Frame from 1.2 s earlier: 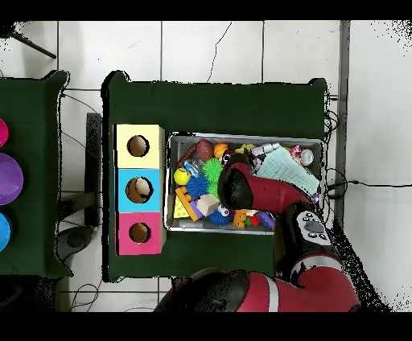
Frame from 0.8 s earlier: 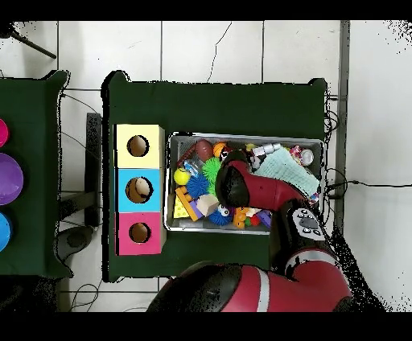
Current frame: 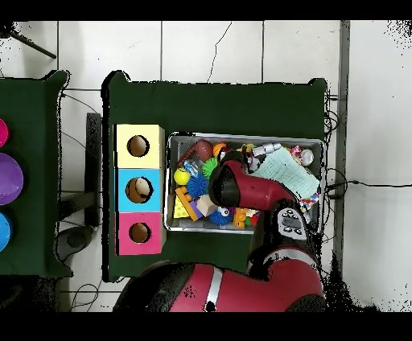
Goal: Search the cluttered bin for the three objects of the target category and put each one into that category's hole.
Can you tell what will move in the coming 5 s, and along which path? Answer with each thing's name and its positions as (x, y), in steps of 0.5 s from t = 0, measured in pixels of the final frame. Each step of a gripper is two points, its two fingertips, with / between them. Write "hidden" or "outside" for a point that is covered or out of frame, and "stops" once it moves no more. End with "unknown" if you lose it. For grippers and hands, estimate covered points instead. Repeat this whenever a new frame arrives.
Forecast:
light blue cloth: (284, 175) (284, 175) (284, 175) (284, 175) (285, 174) (285, 174) (286, 174) (286, 175) (282, 178) (275, 180) (275, 180)
silver metal cylinder: (267, 149) (267, 149) (267, 149) (268, 149) (270, 149) (270, 149) (271, 149) (274, 149) (281, 148) (289, 148) (287, 148)
gripper: (235, 144)/(246, 146) (237, 146)/(249, 148) (239, 146)/(250, 148) (240, 144)/(252, 146) (242, 142)/(253, 144) (242, 142)/(254, 144) (245, 145)/(256, 148) (247, 146)/(259, 150) (260, 144)/(271, 148) (263, 144)/(274, 149) (259, 144)/(270, 148)

